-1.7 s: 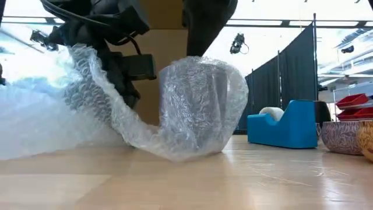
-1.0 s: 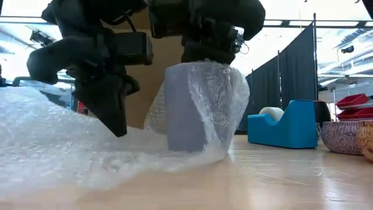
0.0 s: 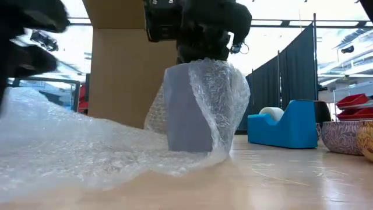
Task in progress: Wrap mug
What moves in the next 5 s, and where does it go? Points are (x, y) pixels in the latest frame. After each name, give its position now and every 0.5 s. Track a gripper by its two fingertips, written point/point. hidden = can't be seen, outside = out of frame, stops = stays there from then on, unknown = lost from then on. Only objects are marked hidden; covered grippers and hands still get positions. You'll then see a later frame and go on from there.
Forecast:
lavender mug: (196, 108) (196, 108) (194, 108) (192, 109) (192, 108) (190, 108) (197, 107) (200, 107) (200, 107) (215, 104) (209, 107)
bubble wrap sheet: (131, 136) (131, 136) (129, 136) (127, 136) (125, 138) (125, 139) (132, 130) (134, 134) (135, 134) (142, 134) (140, 136)
left gripper: (0, 116)/(0, 119) outside outside outside outside (160, 115)/(156, 118) (164, 113)/(160, 117) (161, 120)/(157, 124) (169, 118)/(165, 121) (182, 120)/(178, 124) (130, 96)/(123, 101)
right gripper: (197, 99)/(203, 99) (197, 65)/(202, 66) (198, 61)/(203, 62) (199, 64)/(205, 65) (207, 71)/(213, 71) (209, 71)/(214, 71) (207, 76)/(213, 76) (211, 92)/(217, 92) (221, 68)/(227, 68) (226, 94)/(231, 94) (213, 43)/(219, 43)

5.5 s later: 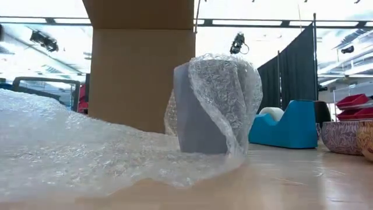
bubble wrap sheet: (140, 136) (139, 136) (139, 136) (143, 126) (150, 110) (157, 93) (167, 87) (175, 84) (163, 82) (160, 82) (160, 82)
left gripper: outside outside outside outside outside (178, 38)/(173, 41) (191, 38)/(185, 41) (200, 23)/(194, 26) outside outside (36, 53)/(19, 65)
right gripper: outside outside (214, 9)/(221, 12) outside outside outside outside (205, 36)/(211, 40) (193, 46)/(200, 50) (195, 53)/(202, 56) (198, 53)/(204, 56)

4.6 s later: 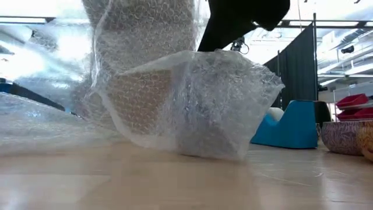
bubble wrap sheet: (160, 82) (160, 82) (161, 82) (168, 83) (177, 84) (185, 85) (189, 85) (187, 85) (182, 87) (176, 88) (170, 89)
left gripper: outside (36, 53)/(19, 65) (44, 69)/(36, 74) (59, 61)/(53, 64) (74, 47)/(70, 49) (91, 37)/(87, 39) (115, 46)/(111, 48) (100, 49)/(96, 51) (81, 50)/(75, 51) (62, 50)/(54, 49) (44, 48)/(34, 47)
right gripper: (196, 54)/(203, 57) (198, 53)/(205, 56) (205, 52)/(211, 55) (212, 48)/(218, 51) (219, 43)/(225, 46) (224, 40)/(230, 42) outside (179, 24)/(184, 27) (171, 24)/(176, 27) (162, 24)/(167, 27) (154, 21)/(159, 25)

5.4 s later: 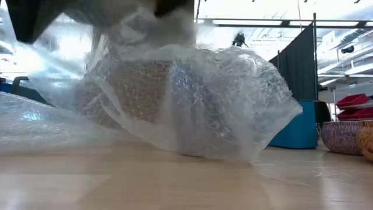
bubble wrap sheet: (168, 86) (181, 82) (179, 85) (178, 86) (180, 87) (188, 92) (190, 94) (177, 92) (171, 90) stops
left gripper: (31, 43)/(21, 40) outside outside outside outside (106, 17)/(95, 16) (111, 28)/(103, 30) (104, 19)/(97, 21) (95, 13)/(88, 15) (95, 13)/(88, 15) (86, 7)/(79, 9)
right gripper: (154, 14)/(160, 17) outside (187, 5)/(193, 8) (185, 9)/(191, 12) (193, 16)/(200, 20) outside (204, 56)/(211, 59) (186, 65)/(193, 68) (200, 84)/(206, 85) outside (208, 38)/(214, 43)

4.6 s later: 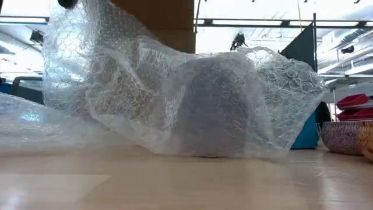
lavender mug: (212, 107) (212, 107) (215, 107) (218, 107) (221, 107) (219, 108) (215, 110) (211, 111) stops
bubble wrap sheet: (174, 90) (173, 90) (183, 92) (194, 94) (204, 96) (186, 96) (158, 91) (155, 86) (165, 85) stops
left gripper: (94, 13)/(87, 15) (84, 5)/(77, 7) (98, 18)/(92, 19) (113, 30)/(107, 32) (128, 43)/(122, 44) (119, 34)/(113, 36) (97, 19)/(91, 20) outside outside outside outside
right gripper: outside (208, 38)/(214, 43) (219, 31)/(226, 35) (230, 24)/(237, 28) (241, 16)/(248, 20) (227, 72)/(234, 74) (218, 77)/(225, 79) (214, 84)/(221, 85) (216, 98)/(223, 99) (210, 81)/(217, 83) (190, 77)/(197, 79)

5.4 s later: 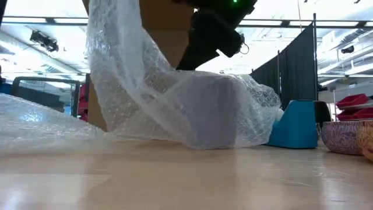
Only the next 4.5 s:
lavender mug: (209, 111) (209, 111) (211, 111) (214, 111) (215, 111) (216, 111) (220, 111) stops
bubble wrap sheet: (165, 88) (171, 88) (188, 89) (196, 89) (202, 91) (206, 97) (208, 98) (207, 100) (208, 103) (208, 103)
cardboard box: (142, 68) (142, 68) (142, 68) (144, 68) (146, 68) (149, 72) (149, 73) (145, 71) (137, 67) (133, 68)
left gripper: outside outside outside outside (251, 10)/(247, 13) (260, 38)/(255, 41) (256, 41)/(251, 44) (253, 41)/(247, 45) outside outside
right gripper: (174, 73)/(180, 76) (171, 58)/(175, 61) (195, 71)/(200, 74) (207, 69)/(213, 72) (231, 44)/(233, 52) (263, 36)/(267, 42) (257, 19)/(261, 22) (239, 56)/(246, 60) (247, 74)/(254, 78) (247, 74)/(254, 78)

